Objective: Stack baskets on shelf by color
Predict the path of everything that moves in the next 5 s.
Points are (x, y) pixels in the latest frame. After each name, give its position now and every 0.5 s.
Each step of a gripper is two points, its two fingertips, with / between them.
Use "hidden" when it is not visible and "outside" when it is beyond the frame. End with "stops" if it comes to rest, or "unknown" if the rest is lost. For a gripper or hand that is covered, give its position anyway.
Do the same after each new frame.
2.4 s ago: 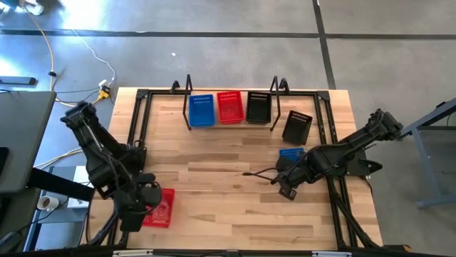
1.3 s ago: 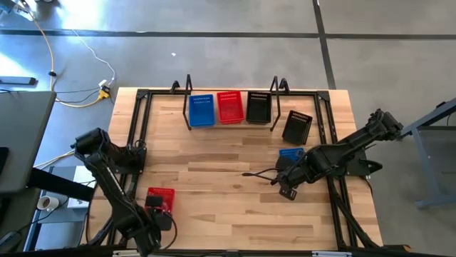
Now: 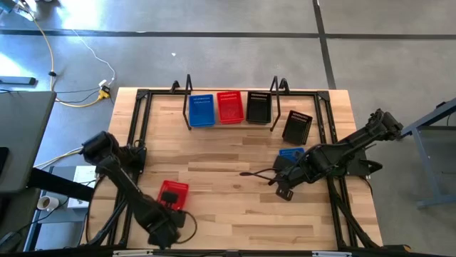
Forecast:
red plastic basket: (170, 199) (191, 177) (212, 155) (227, 128) (229, 100) (228, 95) (228, 96) (229, 98) (229, 101) (229, 103) (228, 104)
robot's left gripper: (169, 220)/(169, 220) (196, 191)/(196, 191) (212, 168)/(212, 168) (225, 148)/(225, 148) (230, 114)/(230, 114) (229, 109)/(229, 109) (230, 112)/(230, 112) (229, 113)/(229, 113) (230, 114)/(230, 114) stops
robot's right gripper: (280, 180)/(281, 177) (275, 177)/(277, 174) (272, 170)/(275, 167) (272, 162)/(274, 160) (270, 147)/(273, 146) (271, 137)/(274, 135) stops

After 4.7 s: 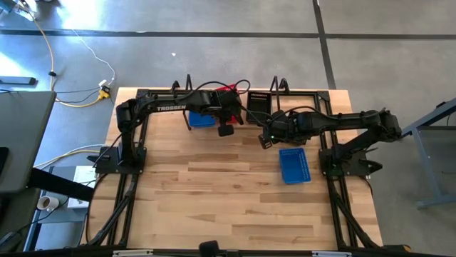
blue plastic basket: (294, 166) (294, 166) (294, 166) (294, 166) (294, 166) (294, 166) (294, 166) (295, 166) (290, 167) (271, 169) (252, 170)
robot's left gripper: (229, 116)/(229, 116) (230, 117)/(231, 121) (232, 112)/(232, 118) (223, 118)/(224, 123) (215, 127)/(216, 132) (209, 130)/(210, 135) (209, 131)/(210, 136) (209, 131)/(210, 136) (209, 131)/(210, 136) (210, 140)/(211, 146) (209, 157)/(209, 163)
robot's right gripper: (271, 134)/(274, 132) (271, 134)/(274, 132) (271, 138)/(274, 137) (282, 151)/(284, 149) (293, 170)/(295, 168) (300, 182)/(300, 178) (303, 184)/(303, 178) (306, 187)/(306, 181) (302, 187)/(302, 187) (283, 185)/(283, 185) (261, 186)/(261, 186)

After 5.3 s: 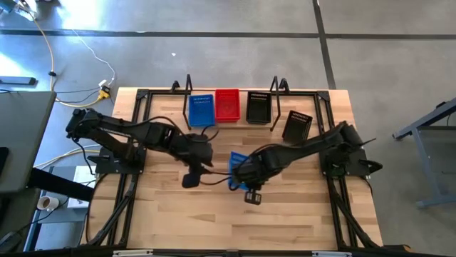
blue plastic basket: (241, 171) (236, 165) (231, 159) (227, 157) (225, 157) (223, 155) (219, 152) (216, 148) (214, 141) (212, 132) (211, 123)
robot's left gripper: (212, 167)/(211, 173) (216, 168)/(215, 174) (216, 163)/(215, 169) (204, 157)/(202, 164) (207, 155)/(203, 161) (208, 155)/(204, 160) (207, 154)/(205, 158) (204, 154)/(204, 154) (200, 143)/(200, 143) (197, 136)/(197, 136) (197, 129)/(197, 129)
robot's right gripper: (250, 185)/(250, 185) (236, 176)/(236, 176) (237, 172)/(237, 172) (245, 170)/(245, 170) (244, 171)/(244, 171) (237, 164)/(237, 164) (236, 163)/(236, 163) (235, 163)/(234, 162) (233, 160)/(232, 153) (236, 144)/(235, 137) (238, 114)/(239, 107)

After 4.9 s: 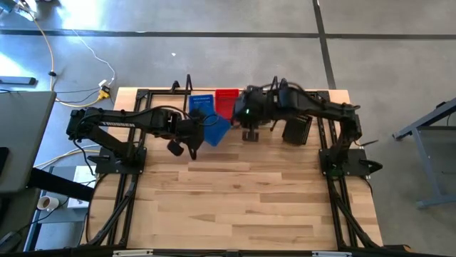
blue plastic basket: (211, 126) (212, 114) (212, 114) (213, 114) (214, 113) (215, 111) (215, 108) (216, 104) (215, 99) (209, 97) (200, 104)
robot's left gripper: (197, 132)/(197, 132) (201, 121)/(201, 121) (200, 119)/(200, 119) (200, 119)/(200, 119) (200, 119)/(200, 119) (202, 117)/(199, 121) (204, 114)/(200, 122) (207, 106)/(205, 115) (196, 97)/(197, 107) (183, 87)/(186, 98) (181, 86)/(184, 97)
robot's right gripper: (240, 119)/(241, 113) (227, 96)/(230, 91) (220, 101)/(222, 96) (218, 106)/(220, 101) (219, 104)/(219, 104) (220, 101)/(220, 101) (224, 96)/(224, 96) (226, 95)/(226, 95) (227, 89)/(227, 89) (217, 94)/(217, 94) (212, 102)/(212, 102)

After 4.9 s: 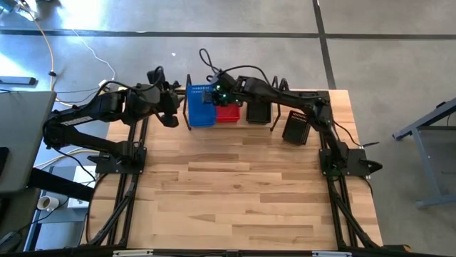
robot's right gripper: (213, 101)/(213, 101) (210, 105)/(210, 105) (212, 103)/(212, 103) (212, 102)/(214, 103) (206, 105)/(210, 104) (197, 129)/(200, 126) (196, 135)/(199, 132) (195, 127)/(198, 124) (193, 120)/(196, 117) (199, 115)/(202, 112) (224, 109)/(228, 106)

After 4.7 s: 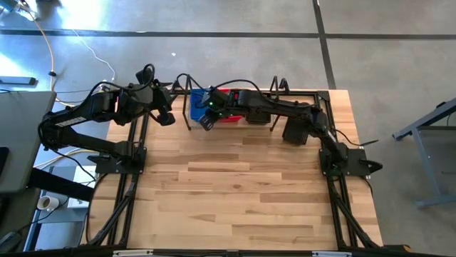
robot's right gripper: (206, 113)/(210, 110) (236, 106)/(239, 102) (259, 97)/(262, 93) (294, 99)/(299, 98) (300, 125)/(304, 122) (297, 142)/(299, 138) (296, 145)/(298, 141) (294, 143)/(297, 137) (292, 145)/(294, 140) (294, 145)/(294, 145) (293, 140)/(293, 140)

